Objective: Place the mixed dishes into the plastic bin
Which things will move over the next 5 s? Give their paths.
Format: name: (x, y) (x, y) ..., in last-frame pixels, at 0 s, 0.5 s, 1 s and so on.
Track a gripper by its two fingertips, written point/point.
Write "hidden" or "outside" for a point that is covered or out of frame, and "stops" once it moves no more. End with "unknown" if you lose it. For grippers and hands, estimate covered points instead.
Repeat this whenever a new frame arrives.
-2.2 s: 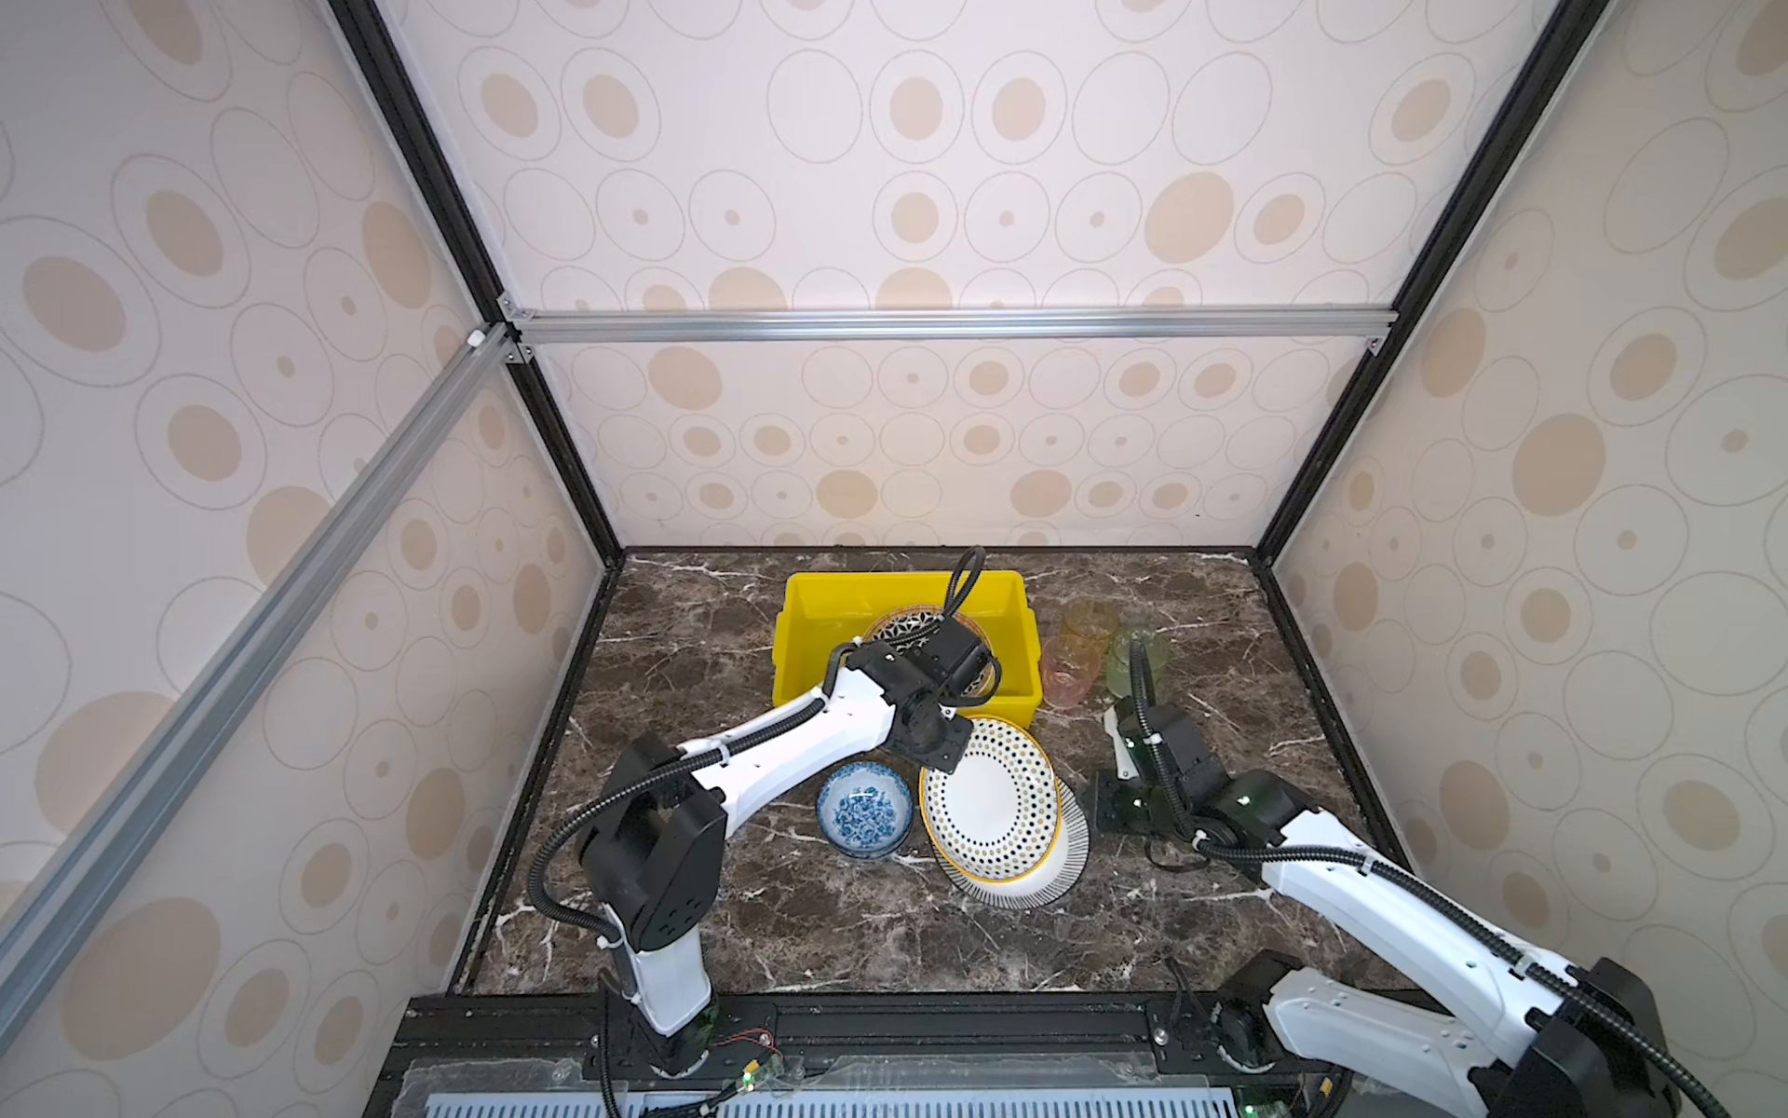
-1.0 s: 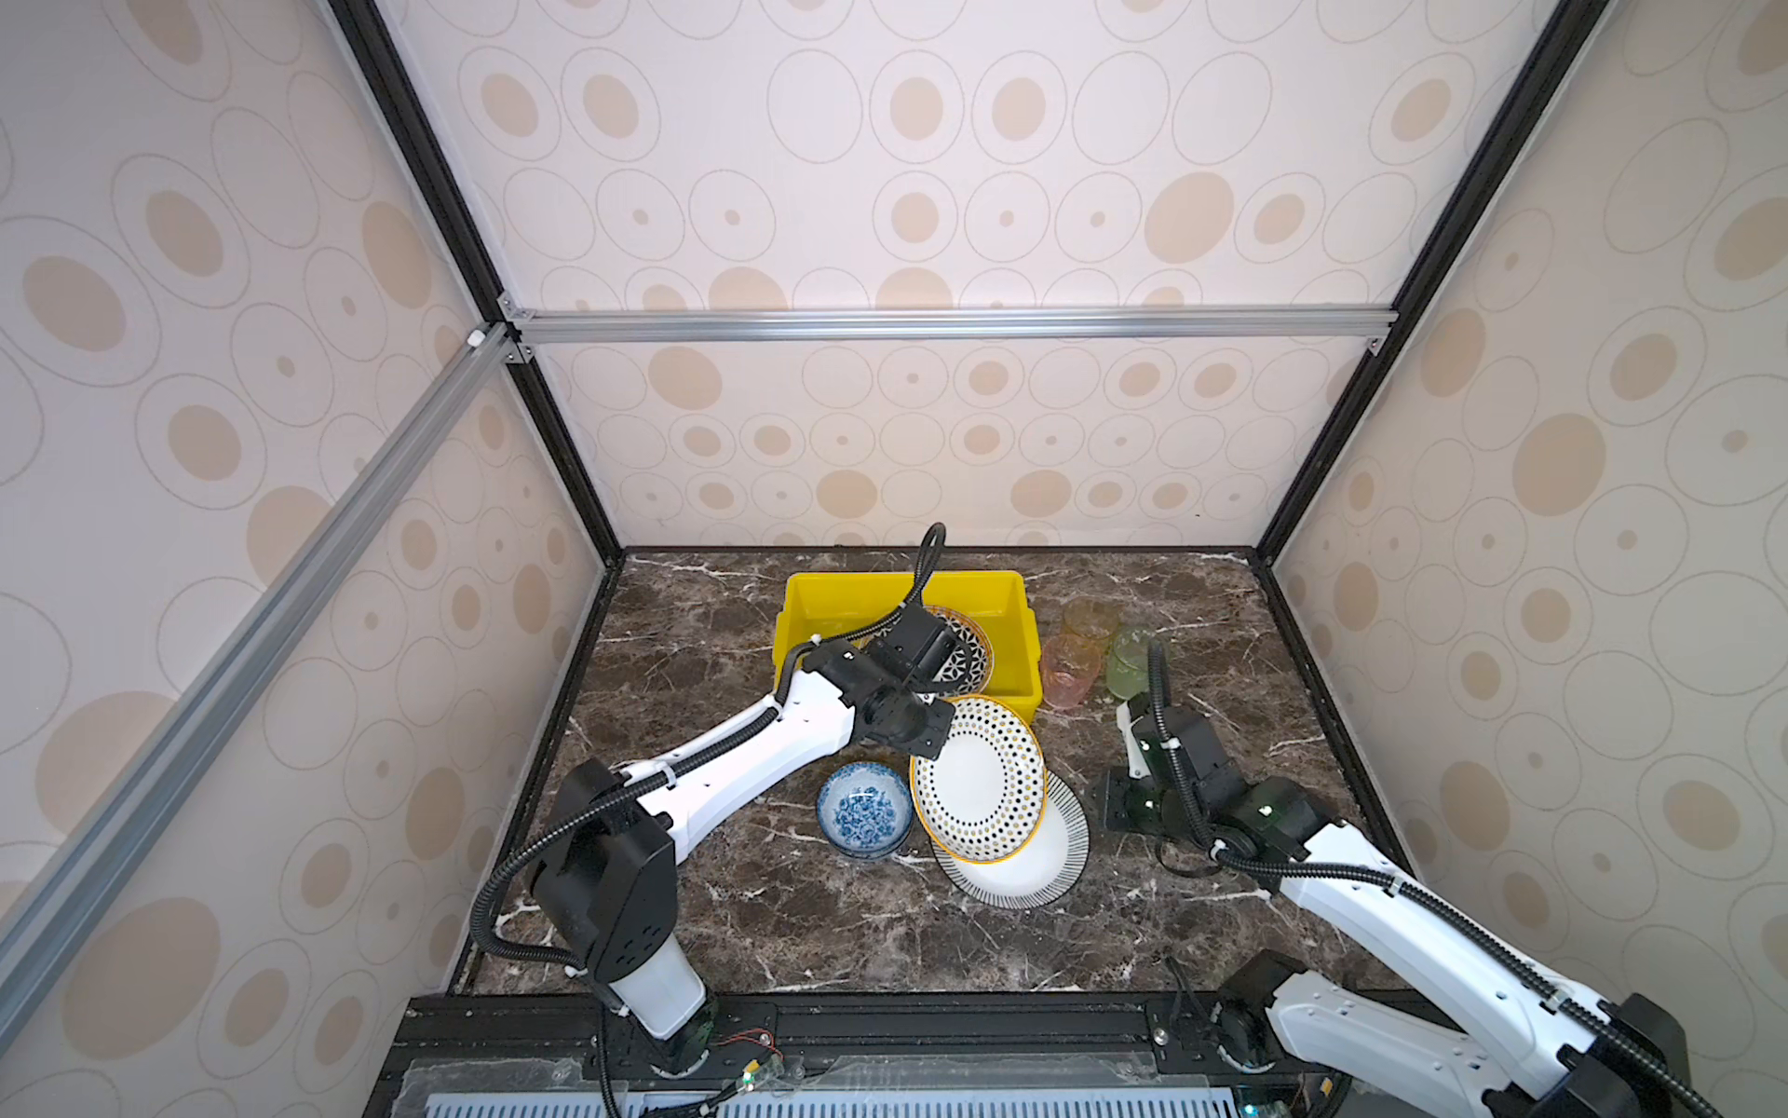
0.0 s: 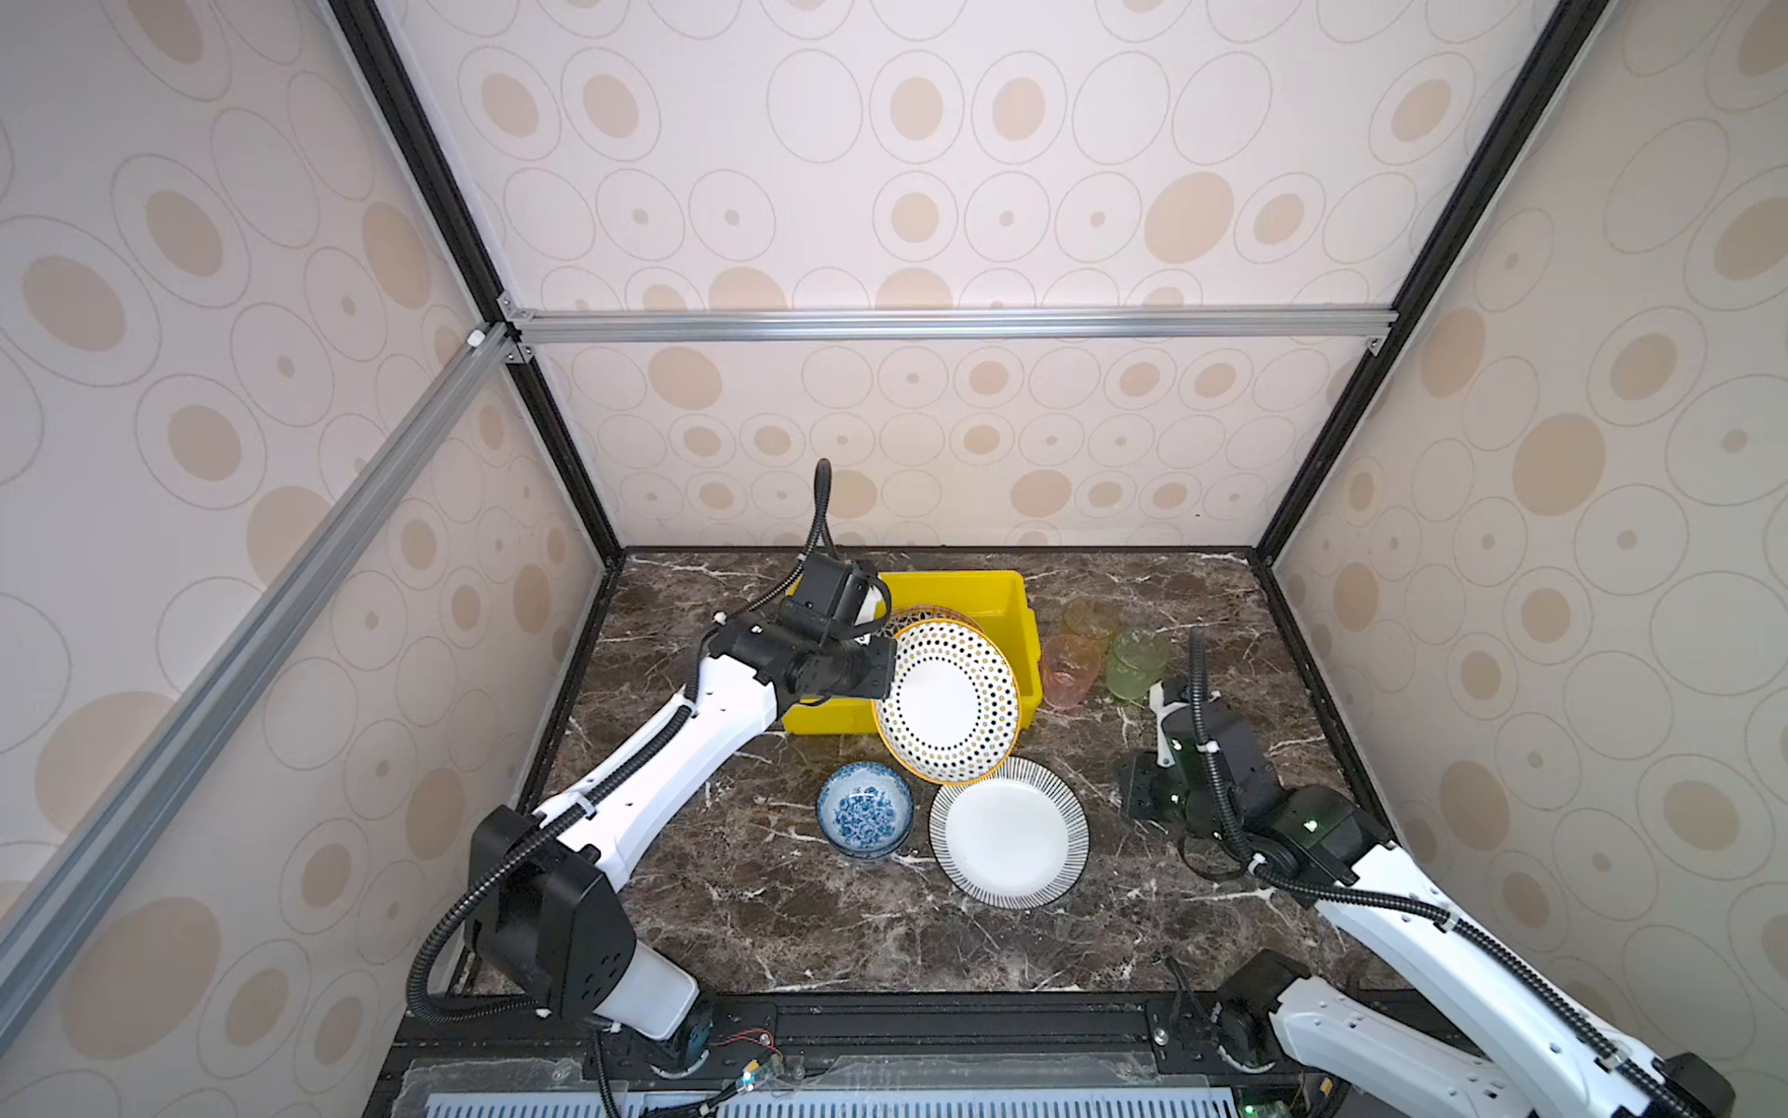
dotted plate with yellow rim: (944, 699) (933, 643) (916, 629) (911, 626) (911, 632) (911, 637) (913, 642) (917, 646) stops
robot's left gripper: (881, 668)/(883, 668) (865, 618)/(867, 618) (850, 607)/(852, 607) (848, 605)/(850, 605) (852, 610)/(854, 609) (852, 615)/(854, 615) (852, 626)/(853, 625) (854, 638)/(856, 638) (864, 647)/(865, 647) (864, 653)/(867, 653) (865, 662)/(873, 661)
robot's right gripper: (1114, 764)/(1127, 766) (1113, 746)/(1127, 747) (1106, 728)/(1120, 730) (1095, 718)/(1109, 719) (1088, 718)/(1102, 719) stops

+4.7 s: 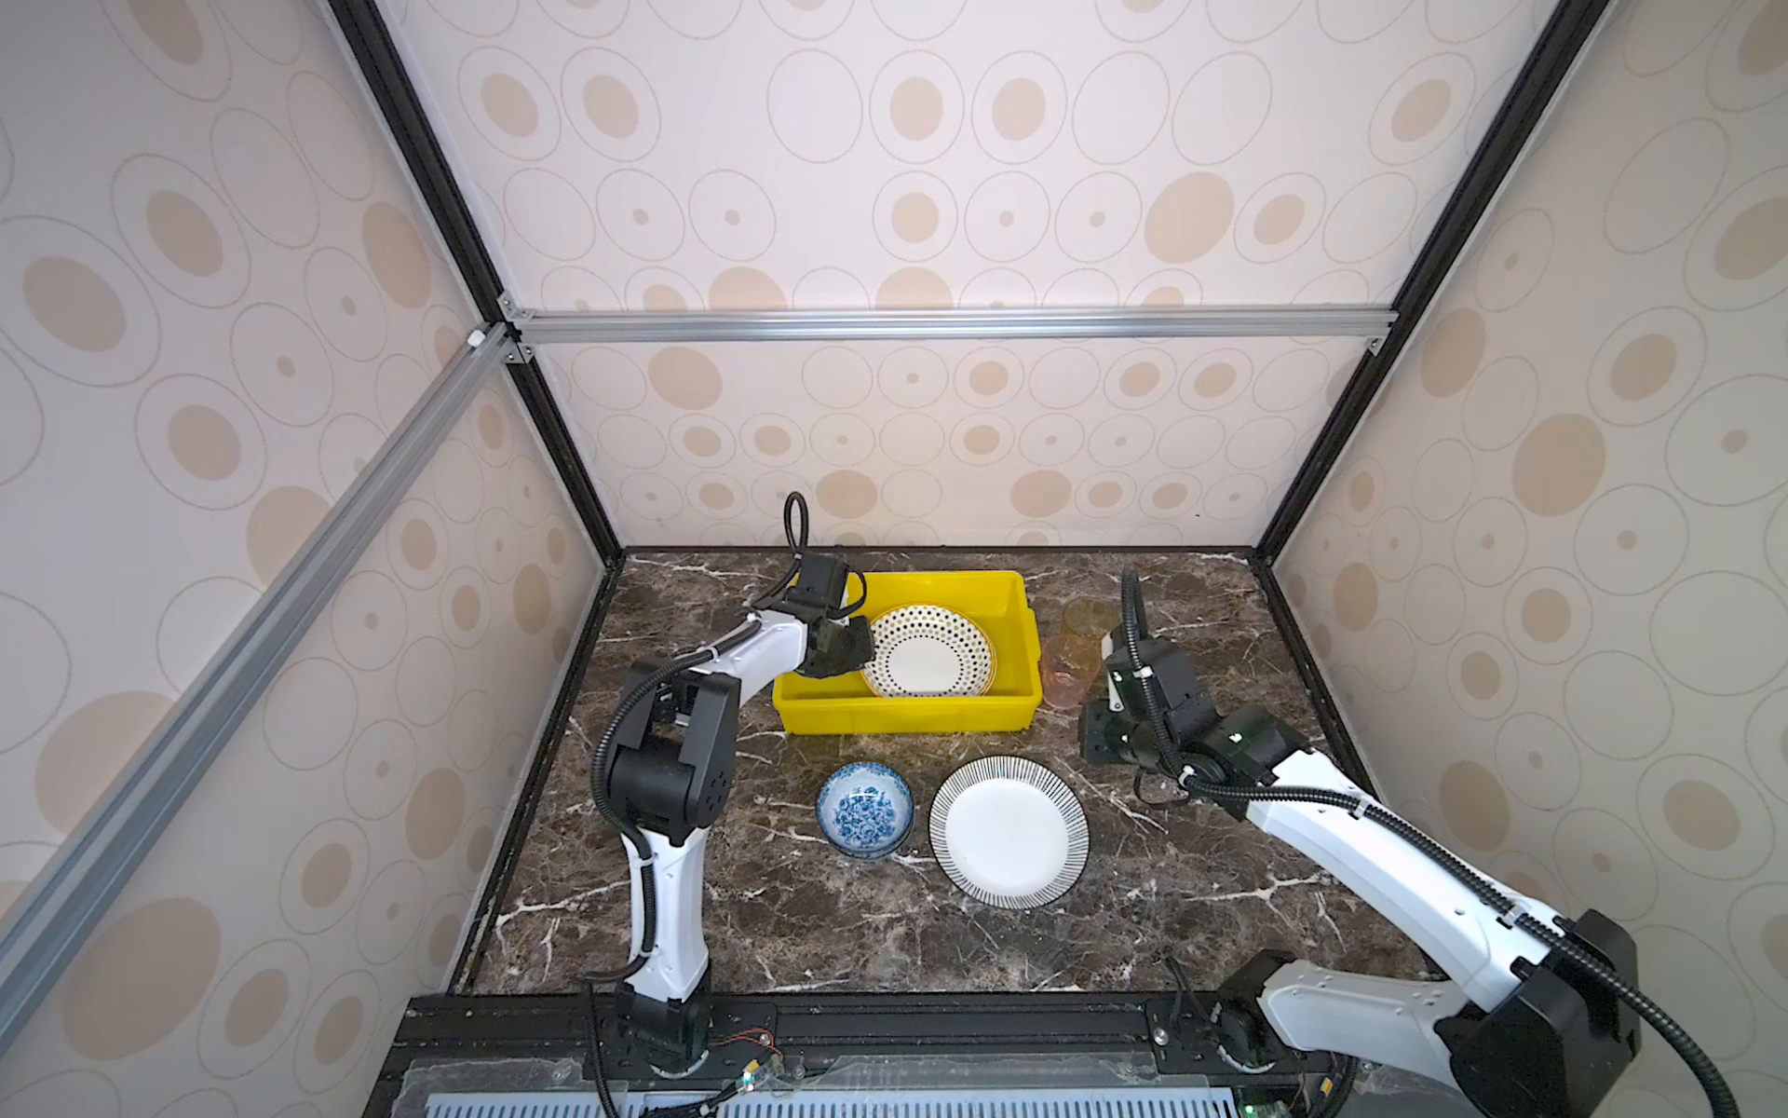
robot's left gripper: (864, 658)/(869, 657) (867, 669)/(880, 666) (857, 633)/(878, 630) (850, 604)/(872, 602) (852, 619)/(876, 619) (839, 631)/(864, 631) (827, 638)/(853, 637) stops
robot's right gripper: (1080, 717)/(1094, 718) (1080, 726)/(1094, 727) (1080, 735)/(1096, 736) (1082, 751)/(1098, 752) (1077, 774)/(1106, 778) (1077, 804)/(1111, 810) (1067, 814)/(1099, 819) (1065, 825)/(1090, 829) (1066, 826)/(1080, 828) stops

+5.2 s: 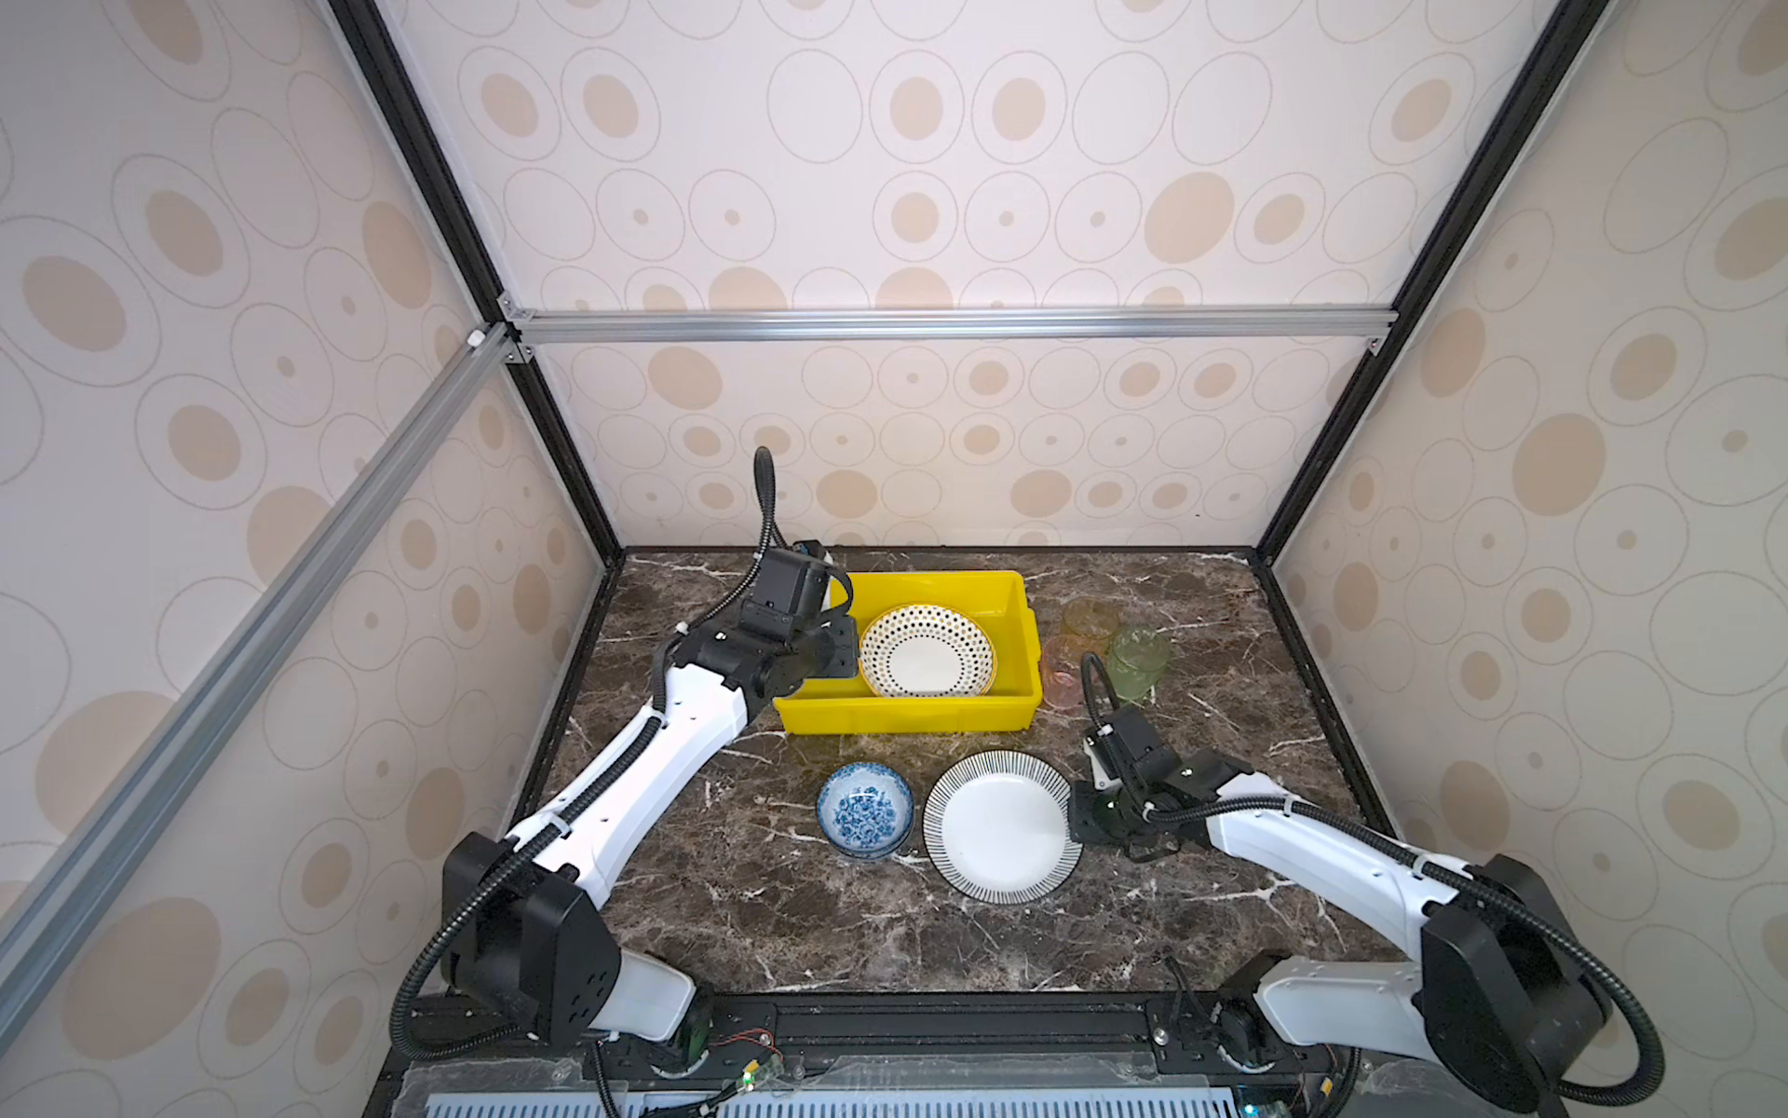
white plate with striped rim: (1003, 825) (1003, 825) (1013, 829) (1027, 832) (1040, 820) (1046, 796) (1045, 769) (1040, 731) (1028, 694) (1003, 664) (976, 642)
robot's right gripper: (1069, 820)/(1074, 821) (1071, 816)/(1074, 817) (1079, 816)/(1082, 816) (1094, 816)/(1096, 816) (1104, 804)/(1107, 804) (1114, 782)/(1117, 782) (1117, 756)/(1120, 757) (1120, 726)/(1122, 727) (1100, 702)/(1102, 703) (1074, 663)/(1076, 664) (1041, 636)/(1043, 637)

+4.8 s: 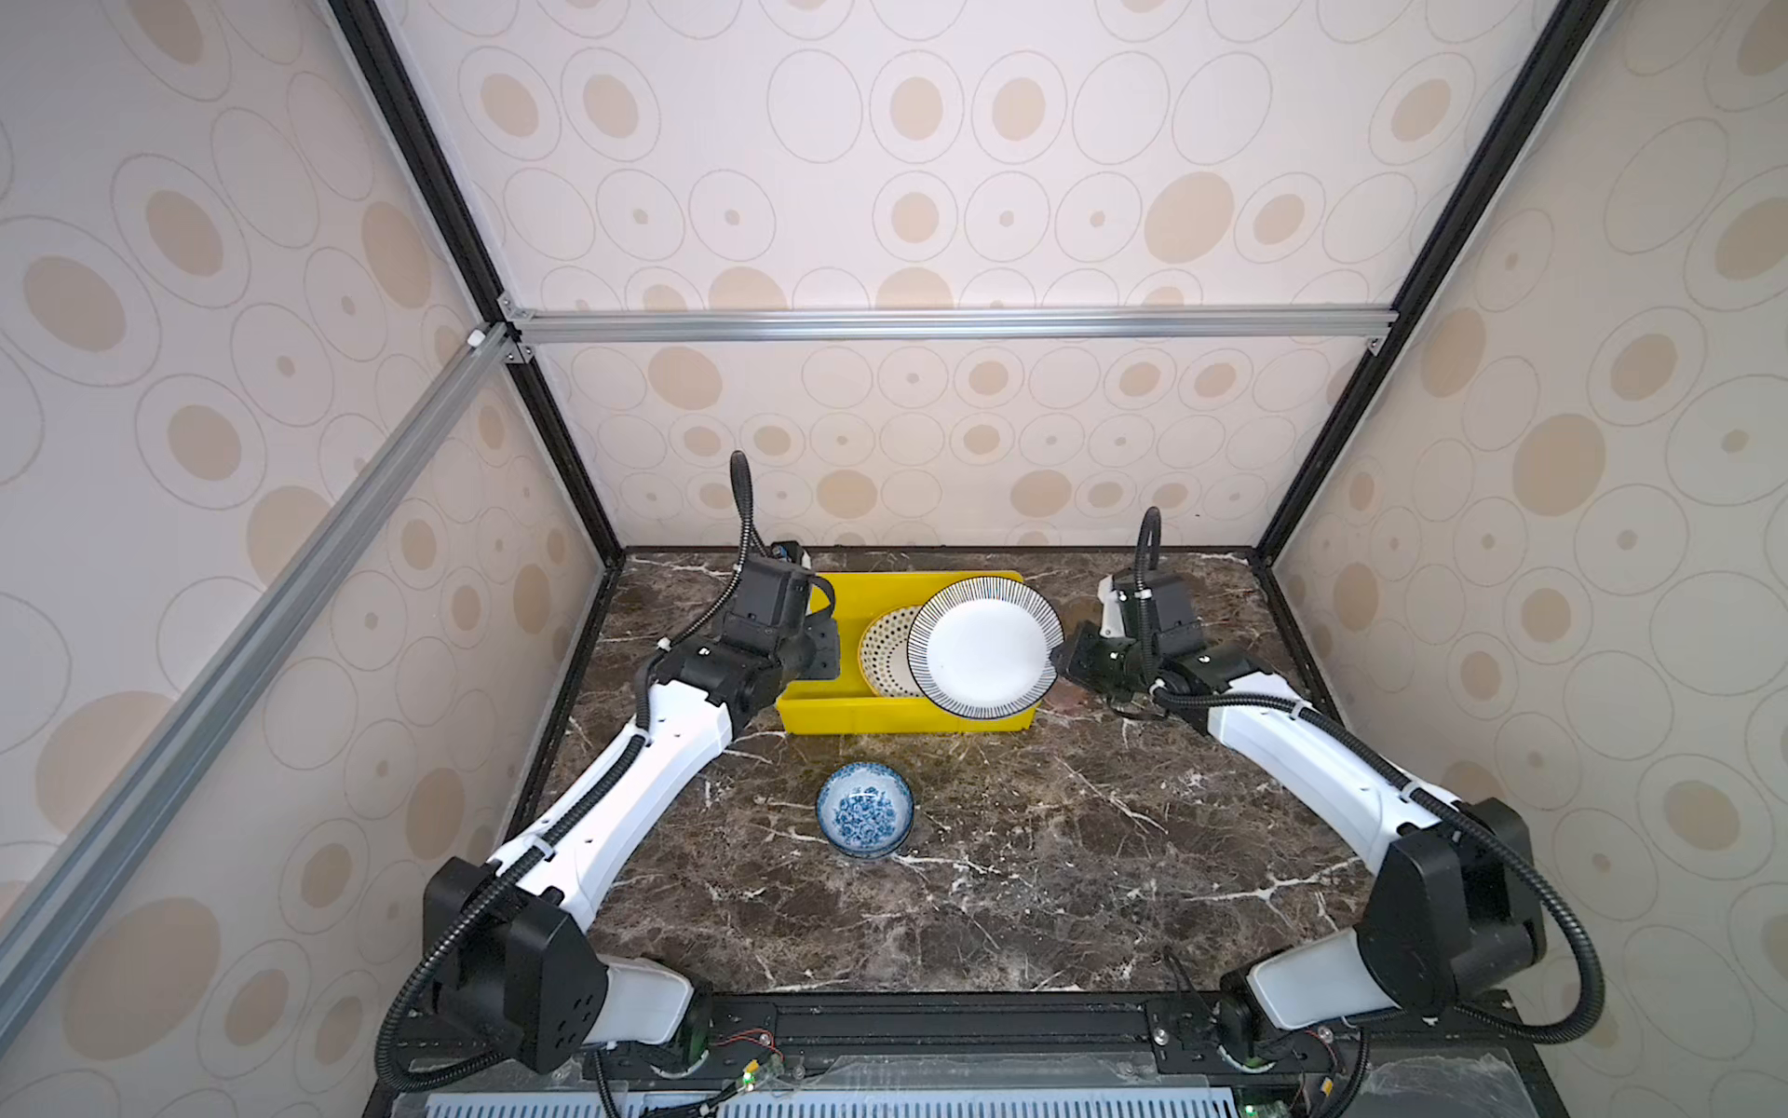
white plate with striped rim: (986, 648) (961, 632) (949, 635) (937, 638) stops
robot's right gripper: (1054, 649)/(1056, 650) (1028, 631)/(1030, 632) (1005, 624)/(1007, 625) (995, 634)/(996, 635) (987, 637)/(988, 638) (984, 642)/(986, 643) (983, 648)/(984, 648) (983, 651)/(985, 651) (973, 652)/(984, 657) (976, 651)/(994, 657) (983, 643)/(1002, 648)

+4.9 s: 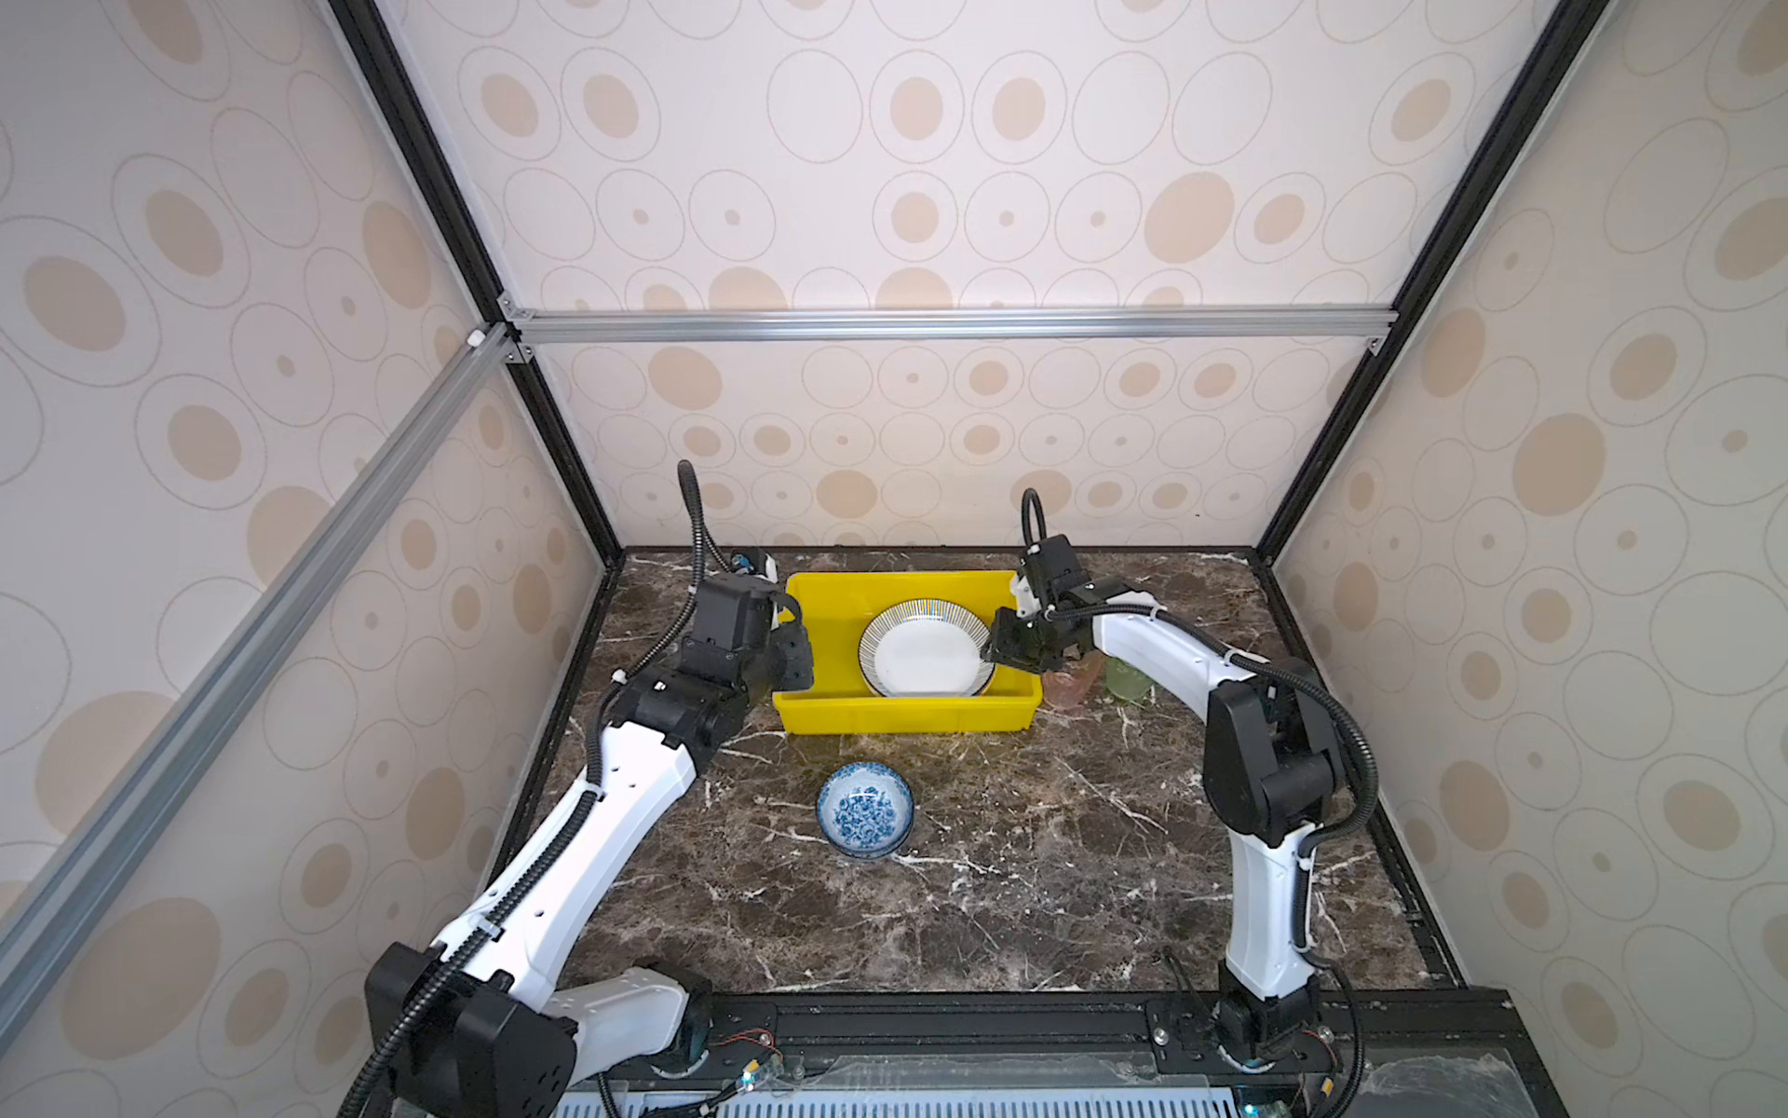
robot's left gripper: (775, 640)/(804, 638) (780, 649)/(809, 647) (785, 662)/(814, 660) (784, 711)/(813, 710) (790, 759)/(818, 759) (801, 784)/(829, 784) (810, 795)/(836, 796) stops
robot's right gripper: (980, 648)/(998, 654) (1000, 638)/(1022, 643) (1033, 659)/(1058, 663) (1054, 694)/(1080, 699) (1067, 710)/(1094, 715) (1070, 711)/(1098, 716) stops

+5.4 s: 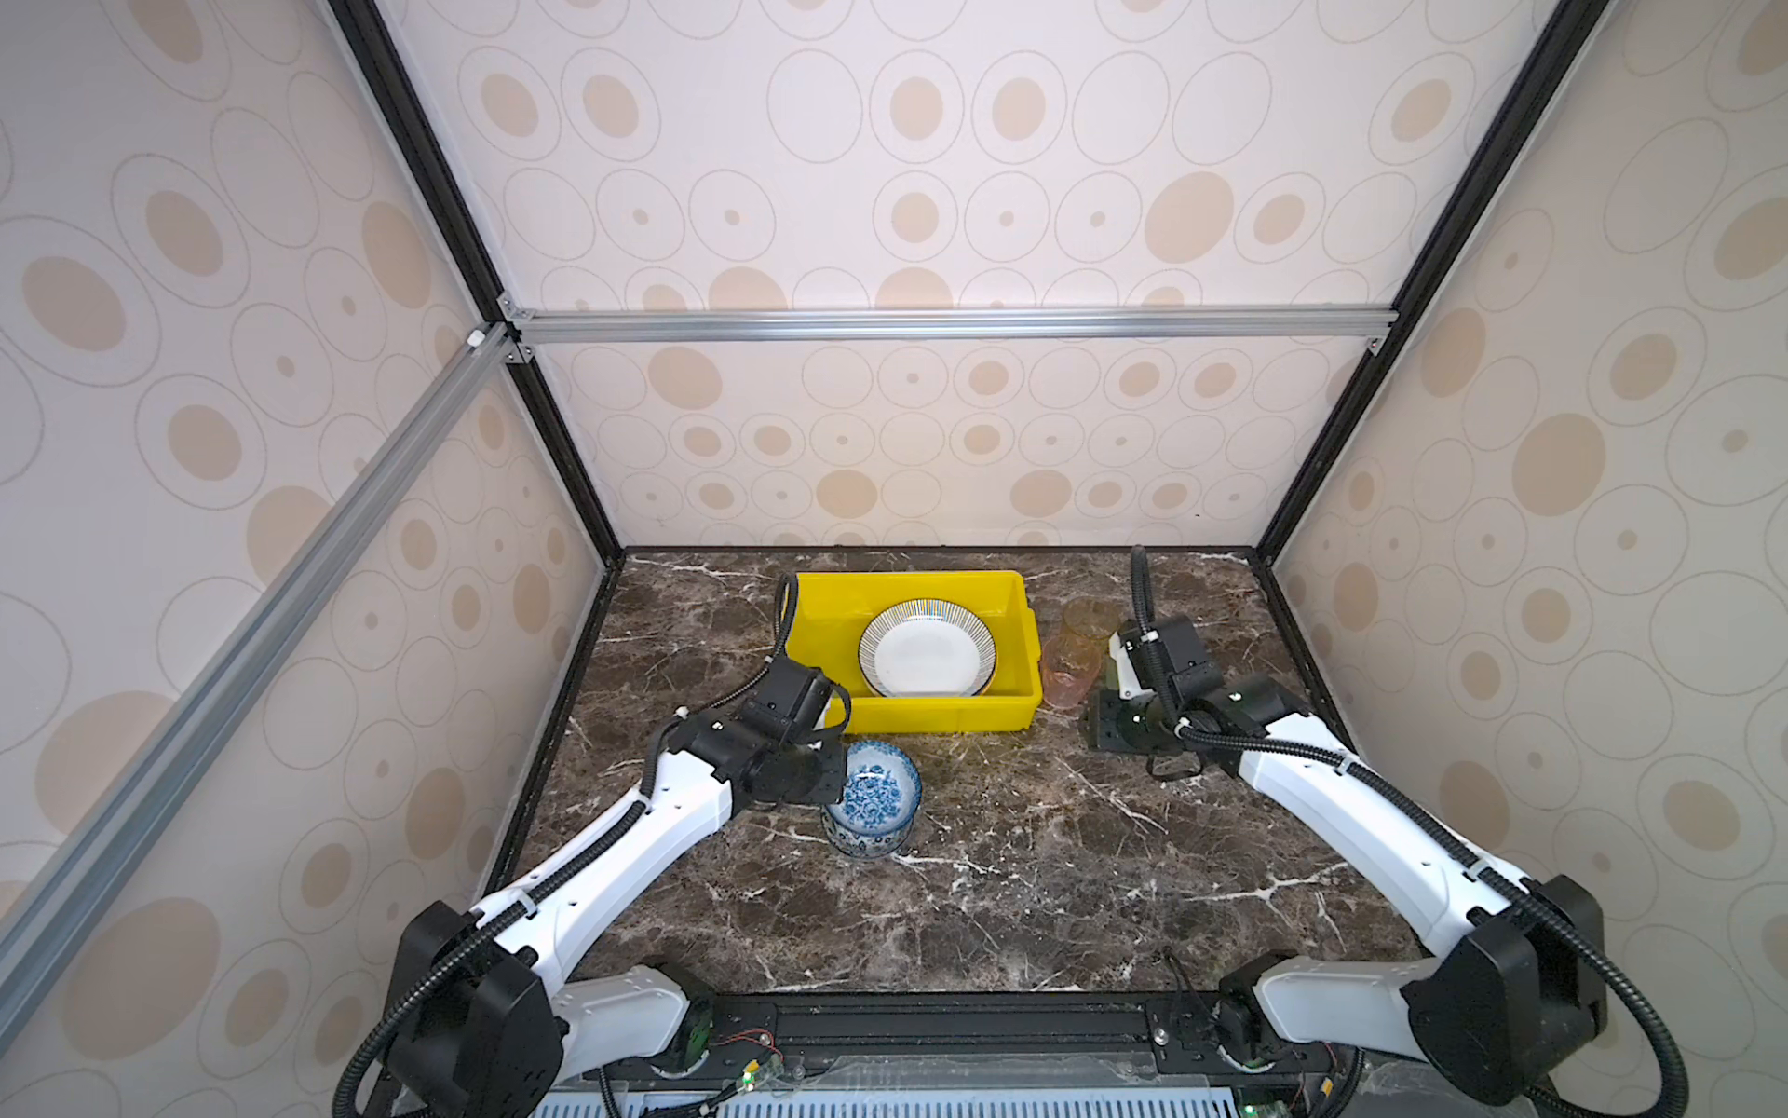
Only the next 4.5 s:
blue floral bowl: (875, 785) (888, 748) (913, 699) (939, 664) (943, 651) stops
robot's left gripper: (830, 781)/(833, 781) (843, 743)/(845, 743) (870, 693)/(872, 693) (897, 650)/(900, 650) stops

